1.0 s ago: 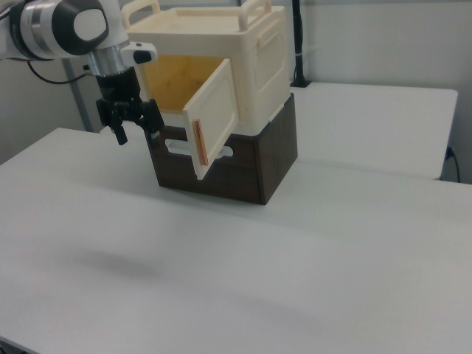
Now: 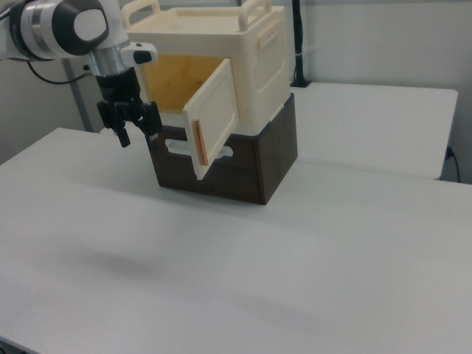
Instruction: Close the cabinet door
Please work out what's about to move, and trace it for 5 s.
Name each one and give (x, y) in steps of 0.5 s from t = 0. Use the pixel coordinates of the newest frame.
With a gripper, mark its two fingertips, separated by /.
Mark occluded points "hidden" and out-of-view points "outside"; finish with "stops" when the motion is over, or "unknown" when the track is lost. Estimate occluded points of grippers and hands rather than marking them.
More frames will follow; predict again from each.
cream cabinet door with orange handle: (212, 117) (212, 117) (212, 117) (212, 117) (212, 117) (205, 111) (194, 104) (184, 96) (183, 92) (186, 89) (189, 86)
gripper: (154, 149)/(128, 146) (143, 152)/(141, 151) (142, 127)/(142, 127) (146, 75)/(146, 75) (204, 72)/(204, 72) (226, 102)/(226, 102) (189, 96)/(189, 96) (165, 87)/(165, 87) (175, 80)/(175, 79) (181, 74)/(181, 73) (184, 65)/(184, 65)

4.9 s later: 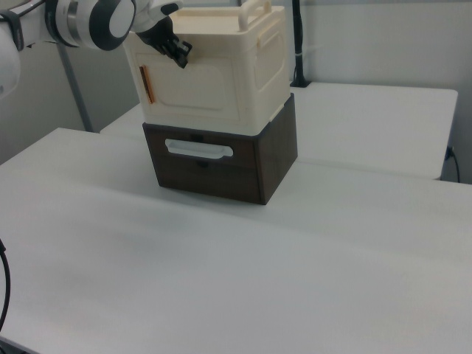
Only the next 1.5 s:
gripper: (184, 65)/(184, 65) (185, 101)/(185, 101) (153, 139)/(153, 139) (137, 146)/(131, 145)

